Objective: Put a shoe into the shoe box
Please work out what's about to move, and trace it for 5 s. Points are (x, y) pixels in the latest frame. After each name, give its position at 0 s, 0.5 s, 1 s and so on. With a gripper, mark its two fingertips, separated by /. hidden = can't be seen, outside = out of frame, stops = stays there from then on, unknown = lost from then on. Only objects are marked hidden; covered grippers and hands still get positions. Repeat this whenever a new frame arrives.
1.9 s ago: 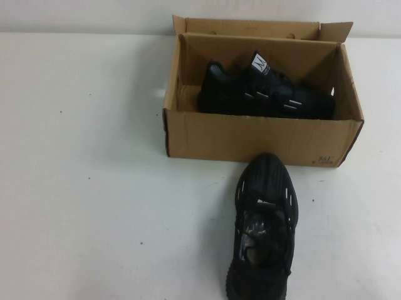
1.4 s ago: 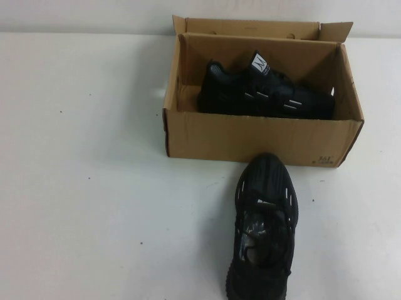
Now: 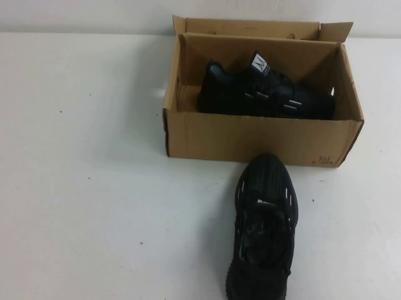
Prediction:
black sneaker: (263, 230) (263, 230) (263, 230) (263, 230) (263, 230) (254, 223) (275, 187) (296, 175) (288, 188) (271, 201) (262, 214)
robot's left gripper: outside outside (27, 238)/(27, 238) (38, 238)/(38, 238) (39, 245)/(39, 245) (42, 253)/(42, 253) (113, 236)/(113, 236) (166, 171)/(166, 171) (161, 175)/(168, 146) (159, 167)/(167, 136) (189, 182)/(192, 176)
robot's right gripper: outside outside (360, 198)/(360, 198) (259, 237)/(265, 235) (214, 251)/(243, 248) (240, 235)/(241, 235) (278, 189)/(279, 189) (319, 174)/(320, 173) (312, 197)/(313, 197) (286, 216)/(286, 215) (285, 222)/(285, 219)

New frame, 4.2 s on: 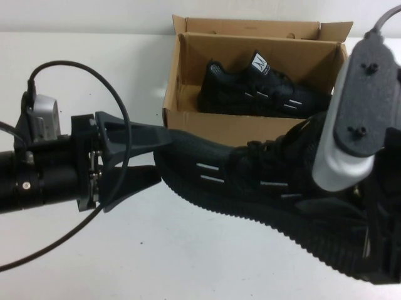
black sneaker: (282, 193) (263, 206) (261, 219) (254, 226) (242, 221) (241, 223) (238, 219) (232, 215) (246, 164) (260, 112) (263, 85)
robot's left gripper: (159, 169)/(166, 138) (175, 183)/(185, 153) (191, 186)/(194, 181) (179, 181)/(183, 176) (166, 174)/(170, 170) (170, 175)/(174, 171) (167, 174)/(171, 170) (163, 173)/(176, 163) (110, 132)/(127, 113) (106, 110)/(106, 110) (40, 110)/(40, 110)
robot's right gripper: (303, 203)/(304, 202) (282, 219)/(282, 218) (276, 234)/(288, 197) (294, 183)/(346, 157) (255, 169)/(295, 201) (246, 151)/(275, 190) (220, 154)/(245, 188) (230, 176)/(230, 177) (241, 166)/(242, 167) (291, 84)/(292, 85) (271, 35)/(272, 36)

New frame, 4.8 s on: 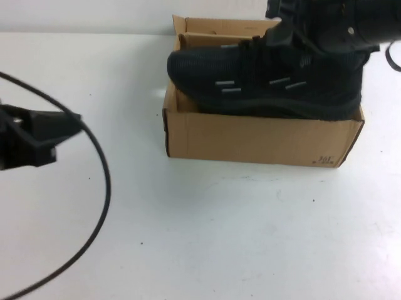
black sneaker: (268, 81) (256, 92) (247, 100) (251, 103) (259, 110) (262, 114) stops
open cardboard shoe box: (262, 94) (257, 96) (254, 97) (259, 96) (263, 95) stops
robot's left gripper: (77, 119)/(77, 119) (24, 110)/(24, 110) (27, 115)/(27, 115) (27, 115)/(27, 115) (29, 113)/(29, 113) (23, 124)/(23, 124) outside outside outside outside outside
robot's right gripper: (272, 39)/(273, 40) (253, 59)/(254, 59) (245, 86)/(246, 86) (254, 90)/(254, 90) (260, 96)/(261, 97) (259, 96)/(287, 105) (340, 3)/(346, 3) outside outside outside outside

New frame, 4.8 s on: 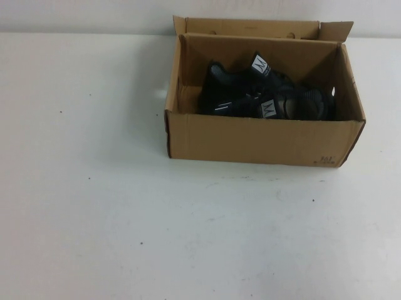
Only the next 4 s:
robot's left gripper: outside outside outside (1, 283)/(1, 283) stops
robot's right gripper: outside outside outside (399, 297)/(399, 297) outside outside outside stops

